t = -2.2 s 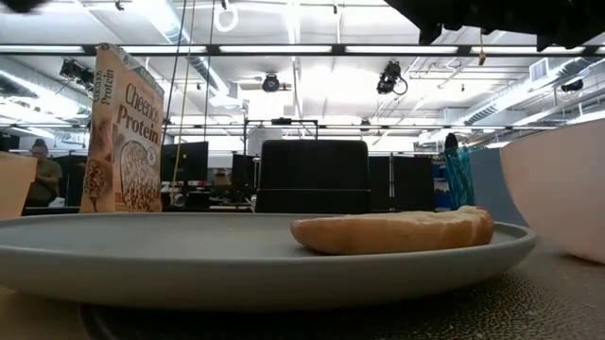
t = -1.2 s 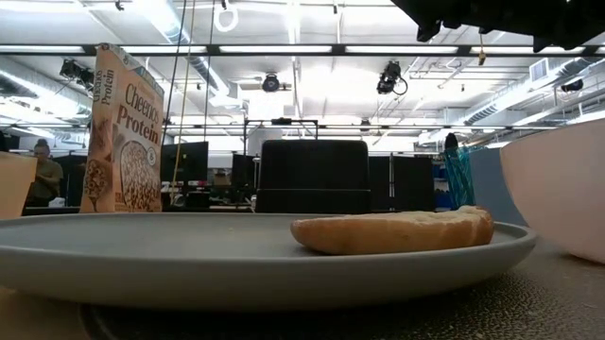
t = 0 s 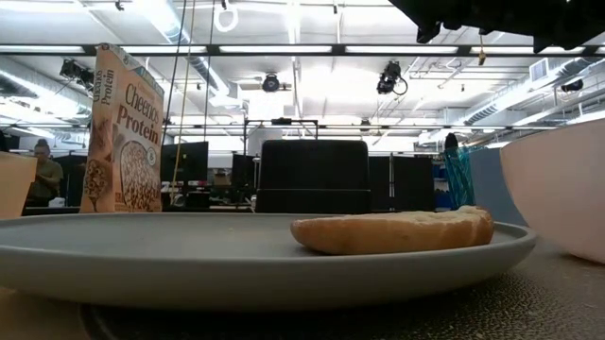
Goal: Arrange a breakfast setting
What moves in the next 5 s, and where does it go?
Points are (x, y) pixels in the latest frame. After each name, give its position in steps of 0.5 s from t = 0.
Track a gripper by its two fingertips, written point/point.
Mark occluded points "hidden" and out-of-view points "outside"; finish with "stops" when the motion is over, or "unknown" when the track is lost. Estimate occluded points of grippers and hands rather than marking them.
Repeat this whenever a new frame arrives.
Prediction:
red and yellow apple: hidden hidden hidden hidden (102, 75) (189, 130) (238, 142) (212, 144) (225, 157) (225, 174) (206, 165)
robot's left gripper: outside outside outside outside (97, 30)/(97, 27) (171, 91)/(170, 86) (228, 103)/(227, 98) (197, 99)/(196, 92) (199, 104)/(198, 97) (201, 117)/(200, 111) (190, 112)/(189, 106)
robot's right gripper: outside outside outside outside/(383, 5) outside/(402, 3) (412, 0)/(406, 12) stops

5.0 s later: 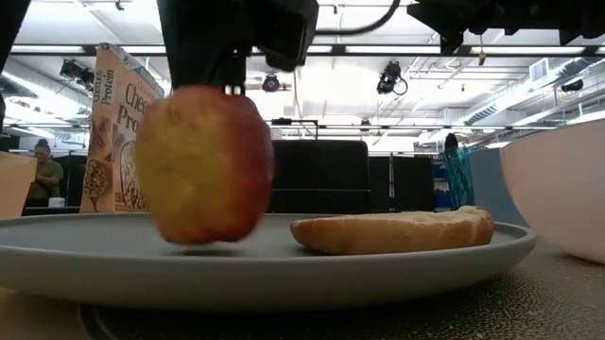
red and yellow apple: (204, 164) (115, 166) (140, 176) stops
robot's left gripper: (190, 107)/(189, 101) (165, 105)/(163, 96) (181, 109)/(180, 101) (176, 106)/(174, 97) (176, 103)/(163, 62) (268, 67)/(252, 48) (240, 70)/(223, 56) (226, 82)/(207, 75) (215, 85)/(197, 77) (218, 114)/(207, 109) (218, 115)/(207, 110)
robot's right gripper: outside/(407, 11) outside/(407, 11) outside/(407, 9) outside/(407, 9) outside/(414, 5) (436, 24)/(433, 36) (428, 90)/(433, 92) (418, 102)/(422, 100) (445, 119)/(443, 115) (464, 117)/(455, 112) (458, 126)/(450, 121)

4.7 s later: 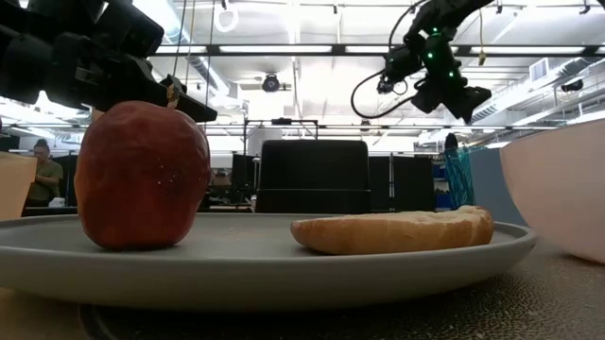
metal spoon: (459, 175) (459, 175) (459, 175) (459, 175) (459, 175) (459, 175) (461, 174) (466, 172) (462, 162) (453, 143) (444, 121)
robot's left gripper: (218, 115)/(207, 111) (218, 116)/(207, 111) (217, 118)/(206, 113) (217, 118)/(206, 112) (216, 119)/(206, 114) (216, 121)/(205, 115) (216, 121)/(205, 115) (217, 117)/(206, 111) (218, 113)/(208, 105) (218, 105)/(207, 95) (217, 97)/(206, 86)
robot's right gripper: (469, 120)/(461, 116) (452, 128)/(445, 124) (452, 130)/(445, 126) (456, 123)/(449, 119) (462, 131)/(453, 128) (459, 137)/(450, 135) (454, 138)/(450, 136) (458, 133)/(457, 132) (454, 124)/(454, 124) (446, 103)/(446, 103) (443, 80)/(443, 80)

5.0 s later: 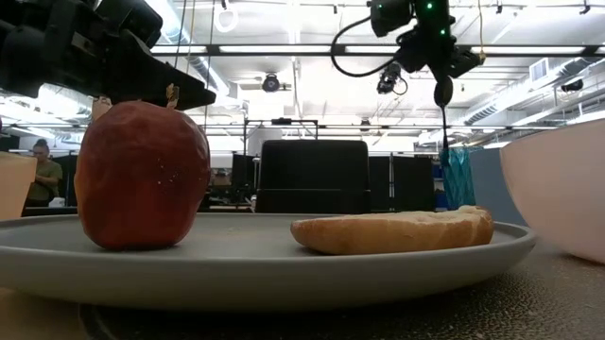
metal spoon: (444, 121) (447, 100) (440, 109) (430, 107) (430, 107) (449, 132) (469, 158) (470, 201) (515, 176) (529, 189) (536, 238)
teal textured cup: (460, 182) (458, 182) (427, 189) (407, 195) stops
pink bowl: (575, 190) (575, 190) (575, 190) (575, 190) (575, 190) (575, 190) (575, 190) (577, 190) (577, 190) (589, 190) (589, 190)
robot's left gripper: (217, 97)/(206, 86) (216, 98)/(205, 88) (218, 93)/(207, 83) (219, 86)/(208, 74) (217, 82)/(204, 70) (217, 84)/(204, 71) (217, 84)/(204, 72) (215, 92)/(201, 82) (214, 98)/(200, 88) stops
robot's right gripper: (443, 80)/(443, 80) (450, 61)/(450, 60) (438, 70)/(438, 69) (444, 71)/(444, 71) (427, 56)/(427, 56) (426, 85)/(426, 85) (410, 99)/(409, 100) (404, 142)/(403, 143) (417, 130)/(415, 131) (438, 142)/(435, 144) (433, 135)/(416, 146)

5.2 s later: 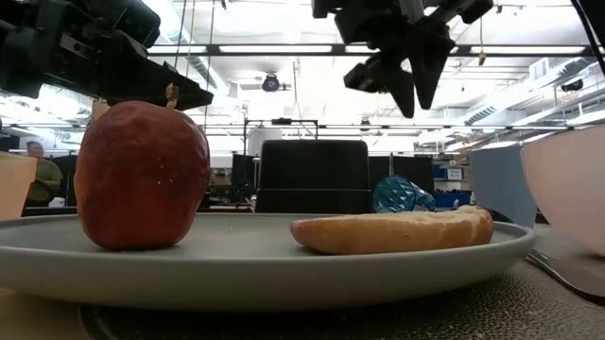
teal textured cup: (404, 198) (404, 198) (404, 198) (404, 198) (404, 198) (404, 198) (404, 198) (413, 197) (426, 196) (453, 195) (466, 195)
robot's left gripper: (214, 97)/(200, 87) (214, 97)/(200, 87) (211, 105)/(198, 97) (210, 114)/(196, 106) (209, 117)/(195, 109) (206, 123)/(192, 117) (207, 122)/(193, 116) (206, 123)/(192, 117) (206, 123)/(192, 117) (206, 123)/(192, 117) (224, 93)/(211, 85)
robot's right gripper: (427, 110)/(412, 118) (400, 126)/(398, 125) (402, 160)/(391, 156) (423, 167)/(410, 163) (419, 170)/(408, 159) (389, 170)/(389, 159) (400, 188)/(402, 174) (405, 189)/(407, 180) (411, 188)/(412, 181) (421, 177)/(419, 173) (441, 154)/(437, 153)

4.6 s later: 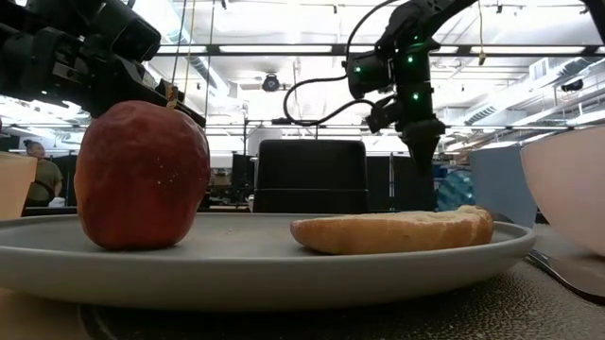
teal textured cup: (459, 195) (468, 195) (472, 195) (472, 195) (473, 195) (481, 196) (486, 196) stops
robot's left gripper: (206, 122)/(192, 116) (229, 86)/(217, 77) (234, 93)/(223, 90) (221, 124)/(207, 125) (217, 131)/(203, 133) (217, 131)/(203, 133) (216, 133)/(202, 135) (216, 133)/(202, 135) (215, 134)/(201, 137) (210, 143)/(195, 145) (207, 143)/(191, 146)
robot's right gripper: (421, 175)/(419, 171) (442, 155)/(439, 154) (457, 169)/(456, 163) (463, 173)/(457, 164) (469, 181)/(462, 173) (486, 175)/(478, 167) (482, 172)/(478, 168) (480, 170)/(480, 170) (471, 161)/(471, 161) (491, 148)/(489, 144) (523, 157)/(516, 150)

